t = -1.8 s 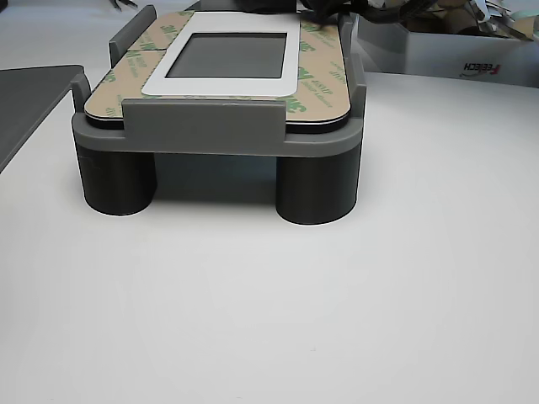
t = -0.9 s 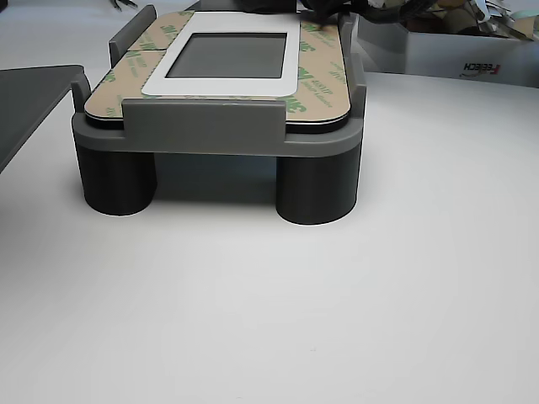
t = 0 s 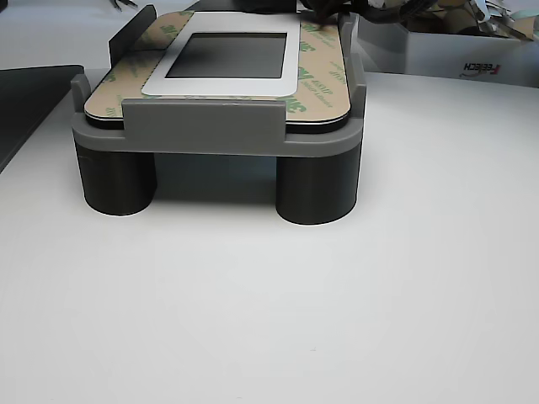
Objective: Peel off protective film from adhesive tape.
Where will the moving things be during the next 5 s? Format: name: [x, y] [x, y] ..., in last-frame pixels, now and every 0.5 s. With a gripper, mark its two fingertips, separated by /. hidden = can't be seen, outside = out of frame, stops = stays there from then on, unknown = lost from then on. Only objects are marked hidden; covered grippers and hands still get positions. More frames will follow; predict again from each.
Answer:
left gripper: outside outside [210, 13]/[220, 8] [211, 18]/[221, 12] [213, 24]/[223, 18] [213, 28]/[223, 21] [211, 27]/[221, 20] [212, 24]/[222, 18] [211, 23]/[221, 16] stops

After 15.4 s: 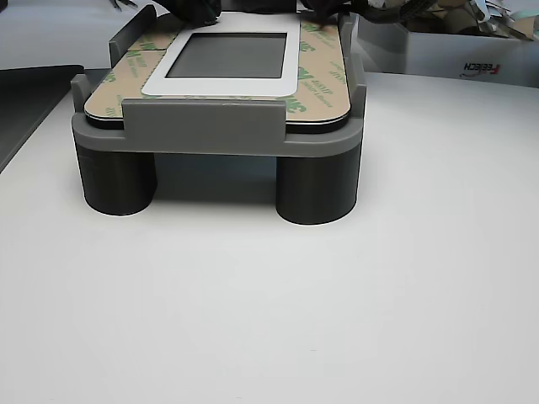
left gripper: [208, 24]/[218, 18] [214, 24]/[223, 18] [210, 24]/[219, 17] [213, 24]/[222, 17] [214, 20]/[224, 13] [215, 15]/[224, 9] [215, 15]/[225, 8] [215, 21]/[225, 14] [213, 24]/[223, 17] [210, 23]/[220, 16] [209, 19]/[219, 12]

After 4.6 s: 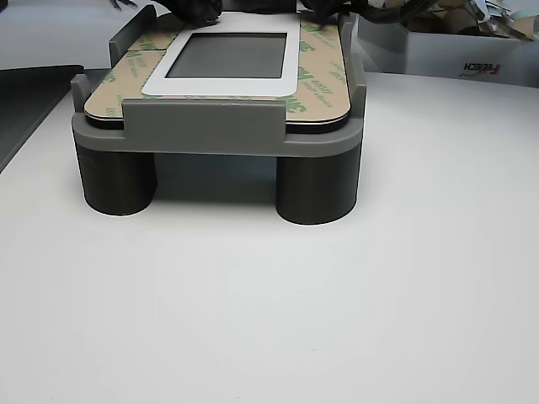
left gripper: [209, 23]/[219, 16] [210, 18]/[220, 11] [210, 13]/[220, 6] [213, 15]/[223, 9] [216, 23]/[226, 16] [212, 22]/[222, 15] [209, 22]/[219, 15] [203, 22]/[213, 15] [200, 18]/[210, 11] [198, 18]/[208, 11] [197, 21]/[207, 14]

